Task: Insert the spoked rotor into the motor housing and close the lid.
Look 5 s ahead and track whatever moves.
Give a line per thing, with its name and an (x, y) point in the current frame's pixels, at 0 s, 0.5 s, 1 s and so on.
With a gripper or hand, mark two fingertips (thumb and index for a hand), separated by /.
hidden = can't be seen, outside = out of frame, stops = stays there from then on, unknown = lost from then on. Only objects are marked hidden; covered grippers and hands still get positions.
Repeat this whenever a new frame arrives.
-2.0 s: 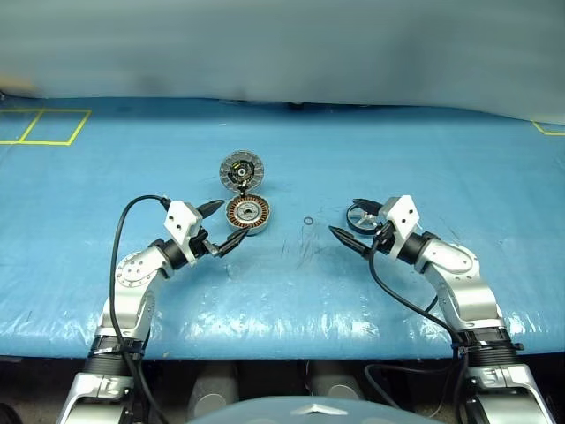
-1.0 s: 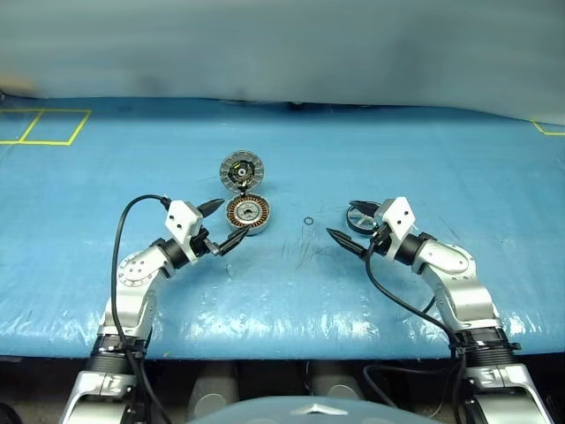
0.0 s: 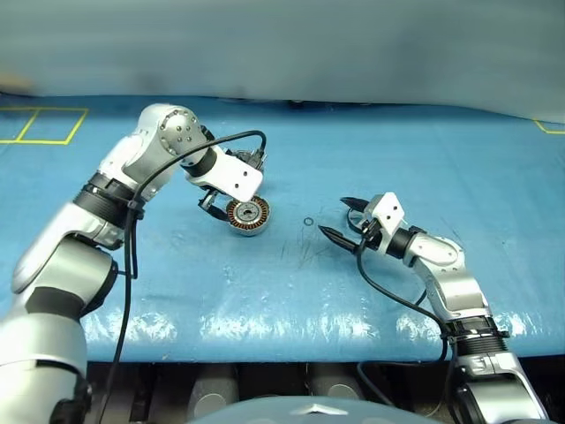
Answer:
motor housing with copper coils: (248, 215) (248, 215) (248, 215) (251, 214) (252, 214) (250, 214) (249, 215) (248, 217) (261, 246) (273, 249) (276, 247)
round metal motor lid: (242, 171) (242, 171) (242, 171) (245, 170) (246, 170) (244, 170) (244, 171) (246, 174) (263, 199) (277, 201) (273, 201)
left gripper: (261, 194)/(231, 221) (261, 200)/(228, 227) (261, 208)/(226, 235) (263, 211)/(227, 238) (266, 210)/(231, 238) (266, 210)/(232, 239) (265, 214)/(235, 242) (262, 208)/(242, 237) (275, 234)/(249, 263) (288, 240)/(254, 270) (275, 238)/(252, 281)
right gripper: (318, 226)/(340, 199) (318, 229)/(342, 204) (318, 232)/(343, 208) (317, 233)/(343, 210) (316, 234)/(342, 211) (316, 234)/(342, 210) (317, 235)/(342, 211) (318, 236)/(344, 212) (318, 235)/(344, 211) (316, 235)/(343, 212) (313, 235)/(338, 212)

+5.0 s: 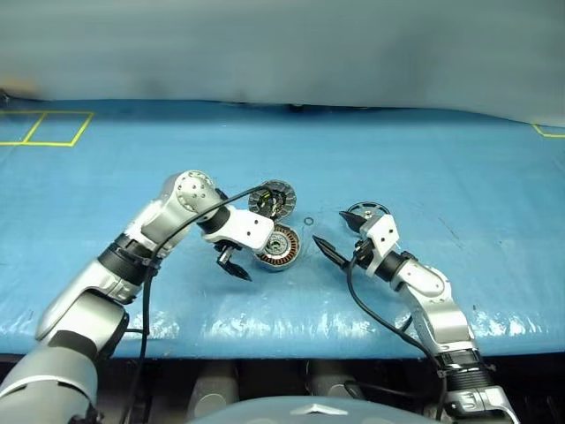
round metal motor lid: (273, 201) (273, 201) (273, 201) (271, 201) (269, 201) (268, 201) (272, 202) (275, 202) (293, 202) (298, 202) (298, 202)
small dark washer: (309, 221) (309, 221) (309, 221) (303, 216) (296, 212) (292, 209) hidden hidden (282, 244) stops
left gripper: (275, 238)/(252, 281) (268, 212)/(274, 250) (247, 225)/(261, 259) (245, 228)/(261, 261) (242, 231)/(260, 263) (240, 233)/(259, 264) (238, 234)/(258, 263) (235, 235)/(256, 263) stops
right gripper: (313, 235)/(338, 212) (306, 240)/(332, 221) (298, 233)/(321, 215) (294, 231)/(318, 212) (291, 228)/(315, 210) (285, 224)/(307, 206) (284, 223)/(302, 209) (284, 222)/(296, 211) (299, 229)/(306, 222) (311, 234)/(318, 226) (308, 235)/(314, 226)
human hand: outside outside (554, 257)/(554, 246) (494, 234)/(491, 221) (435, 210)/(428, 197) (483, 251)/(475, 243) outside outside outside outside outside

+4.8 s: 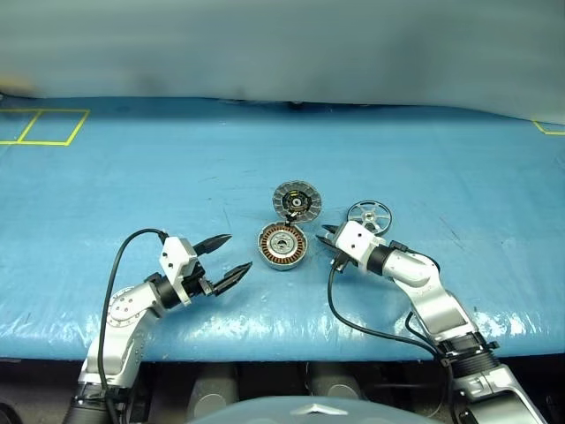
right gripper: (315, 235)/(321, 225) (297, 236)/(303, 227) (279, 237)/(285, 228) (271, 238)/(277, 229) (267, 237)/(276, 228) (263, 233)/(277, 224) (267, 235)/(276, 228) (269, 236)/(275, 232) (306, 238)/(312, 232) (352, 235)/(359, 227) (372, 230)/(378, 223)

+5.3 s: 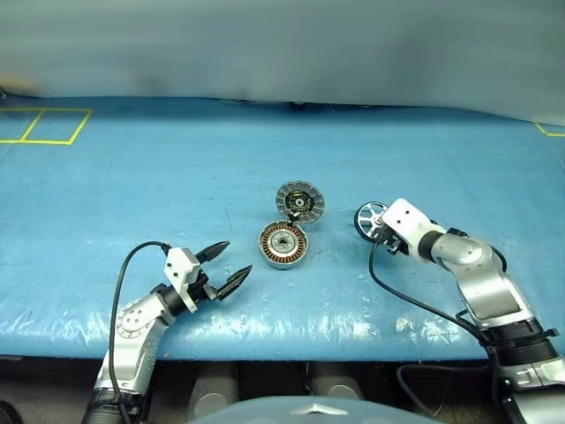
spoked rotor: (375, 222) (372, 221) (361, 220) (355, 226) (351, 234) (332, 239) (302, 237) (286, 234) (285, 234) (283, 239) (282, 242)
right gripper: (373, 232)/(379, 227) (374, 229)/(378, 224) (367, 228)/(371, 223) (362, 235)/(366, 230) (359, 244)/(363, 239) (339, 249)/(343, 244) (311, 246)/(314, 242) (295, 243)/(298, 238) (294, 243)/(297, 238) (292, 245)/(296, 237) (288, 242)/(293, 231)

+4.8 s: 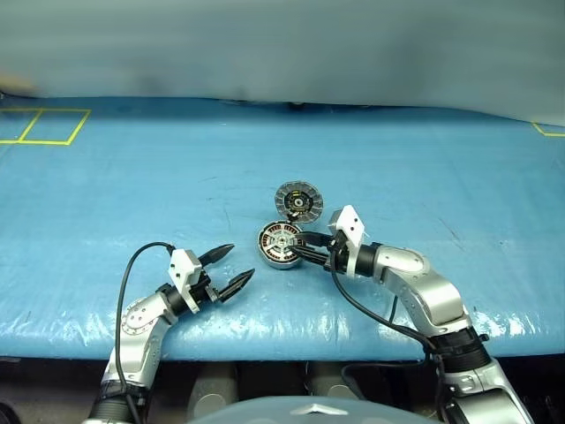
round metal motor lid: (299, 202) (299, 202) (299, 202) (297, 202) (296, 208) (284, 233) (283, 239) (281, 243) stops
right gripper: (288, 247)/(294, 235) (288, 235)/(293, 226) (289, 222)/(292, 217) (313, 204)/(315, 201) (305, 197)/(308, 194) (282, 224)/(285, 220) (276, 233)/(279, 229) (273, 237)/(278, 228) (271, 245)/(281, 227) (268, 250)/(282, 224) (267, 249)/(281, 224)

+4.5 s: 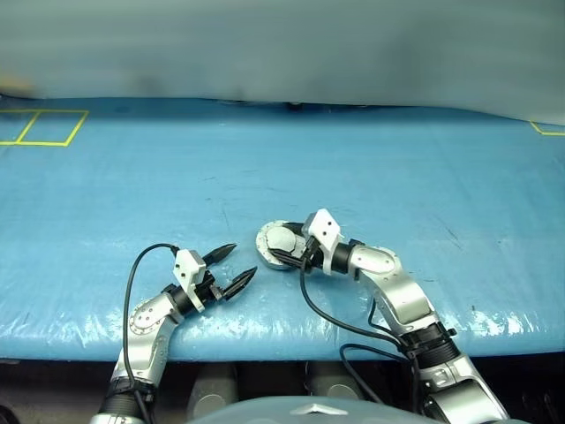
motor housing with copper coils: (282, 246) (280, 246) (279, 246) (278, 246) (279, 246) (281, 247) (282, 248) (281, 247) (280, 247) (278, 246) (287, 222)
round metal motor lid: (281, 243) (279, 243) (278, 242) (277, 242) (279, 243) (280, 243) (281, 244) (280, 243) (279, 243) (278, 241) (286, 217)
left gripper: (237, 244)/(258, 267) (237, 244)/(258, 267) (237, 245)/(258, 267) (234, 240)/(257, 261) (251, 233)/(257, 239) (260, 236)/(262, 239) (263, 238)/(265, 241) (261, 239)/(263, 242) (260, 239)/(263, 241) (257, 233)/(260, 235) (242, 213)/(245, 215)
right gripper: (268, 250)/(282, 224) (267, 249)/(281, 224) (265, 249)/(280, 224) (264, 248)/(279, 224) (264, 248)/(280, 225) (265, 248)/(281, 226) (264, 252)/(284, 226) (293, 229)/(317, 223) (290, 238)/(300, 244) (291, 241)/(297, 249) (303, 218)/(306, 230)

